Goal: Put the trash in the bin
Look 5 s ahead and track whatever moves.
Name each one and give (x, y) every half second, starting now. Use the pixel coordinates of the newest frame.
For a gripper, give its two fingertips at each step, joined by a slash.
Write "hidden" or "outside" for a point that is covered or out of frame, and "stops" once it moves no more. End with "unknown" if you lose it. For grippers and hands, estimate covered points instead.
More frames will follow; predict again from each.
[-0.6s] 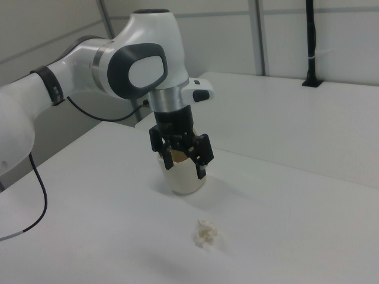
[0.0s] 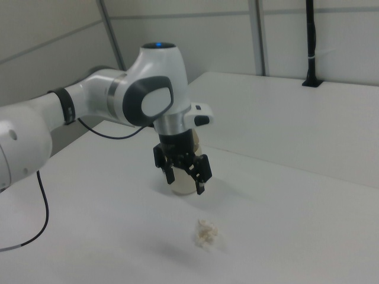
crumpled white paper: (206, 233) (205, 233) (205, 233) (197, 215) (185, 185) (172, 156) hidden hidden hidden hidden hidden
gripper: (200, 192)/(173, 183) (207, 216)/(183, 208) (212, 234)/(191, 227) (211, 229)/(202, 226) (187, 159)/(181, 157) (166, 150)/(163, 147) (169, 151)/(158, 142) (167, 161)/(150, 150) (170, 172)/(149, 165) (188, 179)/(164, 171) (193, 180)/(168, 172)

